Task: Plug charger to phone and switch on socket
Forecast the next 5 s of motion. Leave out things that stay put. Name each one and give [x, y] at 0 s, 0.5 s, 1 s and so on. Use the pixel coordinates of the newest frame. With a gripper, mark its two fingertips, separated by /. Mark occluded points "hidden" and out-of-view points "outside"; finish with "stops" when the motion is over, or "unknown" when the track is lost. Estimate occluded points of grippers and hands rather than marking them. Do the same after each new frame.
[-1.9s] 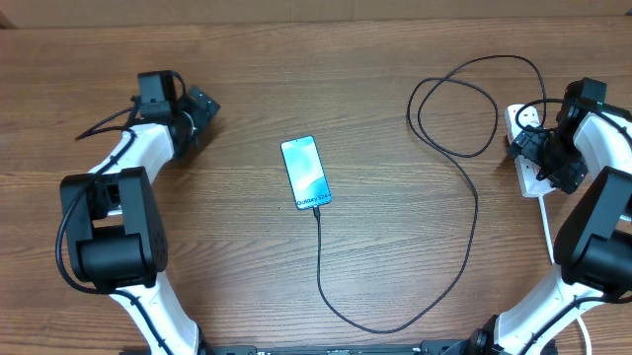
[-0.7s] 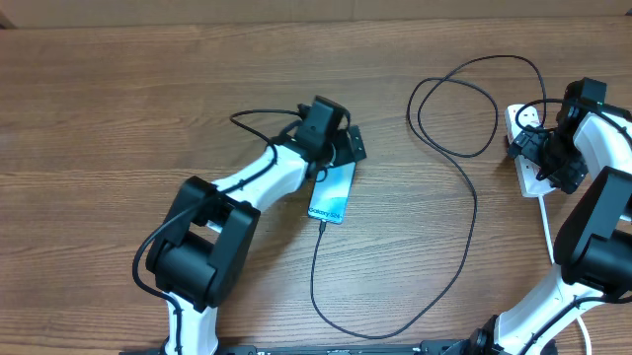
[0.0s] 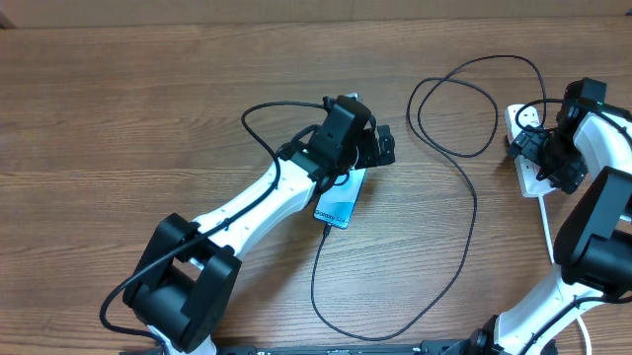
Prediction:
robot's left gripper: [348, 147]/[391, 139] [350, 135]/[395, 127] [322, 157]/[368, 147] [294, 188]/[342, 181] [287, 196]/[335, 194] [290, 192]/[337, 191] [290, 193]/[337, 192] [279, 201]/[327, 201] [236, 242]/[281, 233] [227, 222]/[272, 216] [214, 208]/[258, 200]

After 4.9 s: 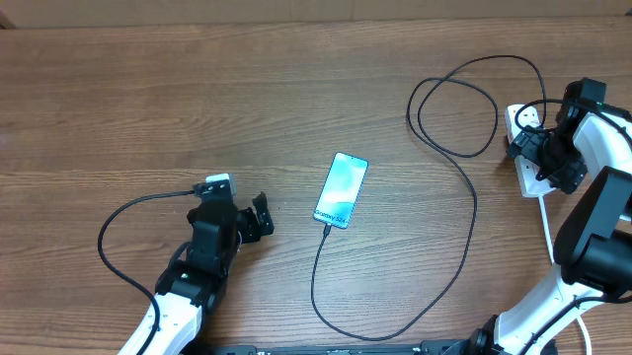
robot's left gripper: [217, 204]/[262, 197] [204, 211]/[247, 201] [196, 219]/[238, 208] [193, 222]/[236, 212] [191, 230]/[233, 219] [183, 227]/[228, 217] [173, 212]/[223, 208] [168, 208]/[222, 208] stops

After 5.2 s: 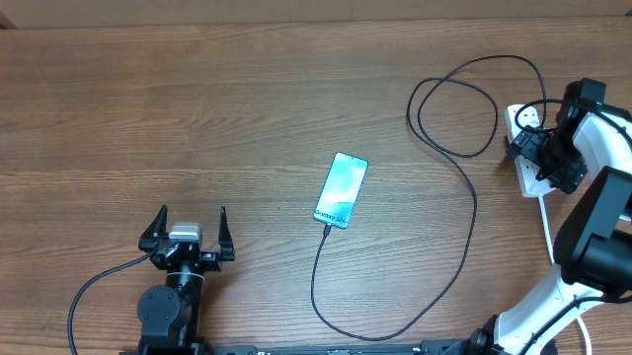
robot's right gripper: [514, 159]/[554, 184] [514, 159]/[554, 184] [514, 158]/[555, 183] [501, 145]/[543, 167] [446, 117]/[494, 129] [434, 103]/[486, 112] [457, 94]/[515, 105] [446, 194]/[499, 203] [445, 224]/[496, 233] [442, 228]/[492, 236] [450, 220]/[501, 230]

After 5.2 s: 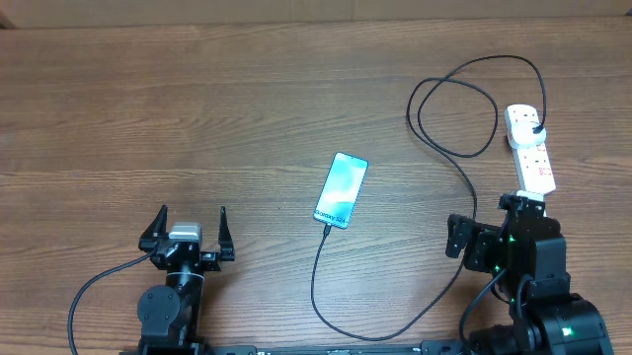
robot's right gripper: [453, 219]/[505, 228] [452, 224]/[503, 233] [448, 245]/[497, 254] [449, 245]/[498, 253] [447, 247]/[495, 255] [449, 245]/[497, 252] [455, 240]/[504, 249] [484, 190]/[536, 194] [483, 190]/[542, 187] [456, 193]/[513, 185] [450, 194]/[505, 186]

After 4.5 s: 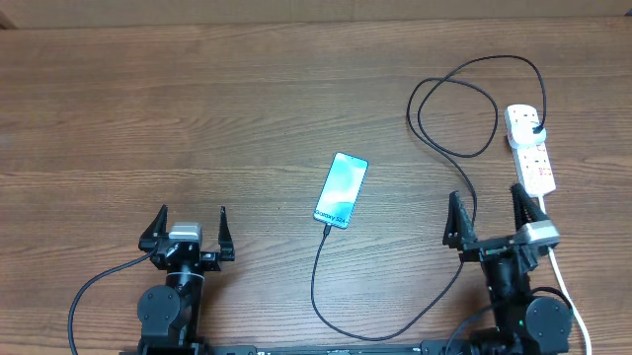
robot's right gripper: [456, 193]/[513, 185] [450, 194]/[505, 186] [438, 203]/[490, 196] [450, 199]/[502, 196] stops

